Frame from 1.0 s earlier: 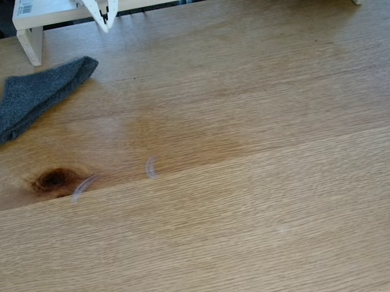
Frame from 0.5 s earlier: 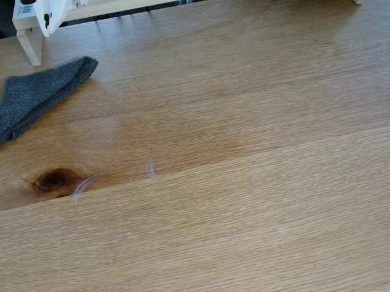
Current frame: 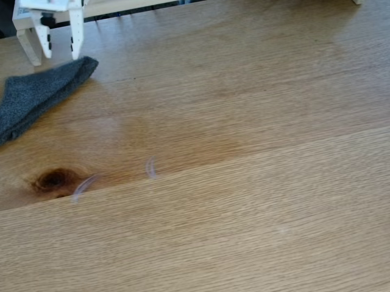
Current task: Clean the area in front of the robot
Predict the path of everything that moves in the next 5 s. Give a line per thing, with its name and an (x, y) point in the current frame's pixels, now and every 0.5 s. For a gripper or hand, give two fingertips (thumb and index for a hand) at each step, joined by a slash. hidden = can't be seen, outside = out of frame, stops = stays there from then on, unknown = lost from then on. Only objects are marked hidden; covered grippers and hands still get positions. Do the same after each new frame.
dark grey sock: (38, 99) (38, 99) (43, 100) (55, 105) (141, 102) (186, 131) (87, 174) (70, 150) (169, 132) (99, 176) (38, 149)
white robot gripper: (49, 58)/(75, 59) (1, 96)/(42, 87) (10, 105)/(50, 96) (31, 92)/(54, 90) (125, 84)/(138, 76) (169, 130)/(180, 119) (60, 169)/(76, 169) (41, 139)/(56, 137) (142, 124)/(157, 113) (69, 169)/(83, 168) (11, 146)/(16, 145)
human hand: outside outside (245, 0)/(247, 18) outside outside (389, 0)/(389, 30) (323, 18)/(336, 41) outside outside (310, 35)/(324, 60) outside

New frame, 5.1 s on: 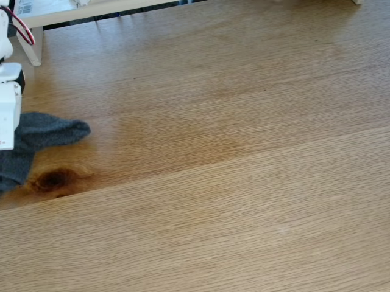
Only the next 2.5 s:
dark grey sock: (26, 144) (19, 111) (4, 84) (6, 90) stops
white robot gripper: (0, 141)/(3, 140) (0, 107)/(7, 103) (0, 83)/(9, 78) (19, 69)/(56, 64) (95, 40)/(98, 37) (98, 39)/(102, 36)

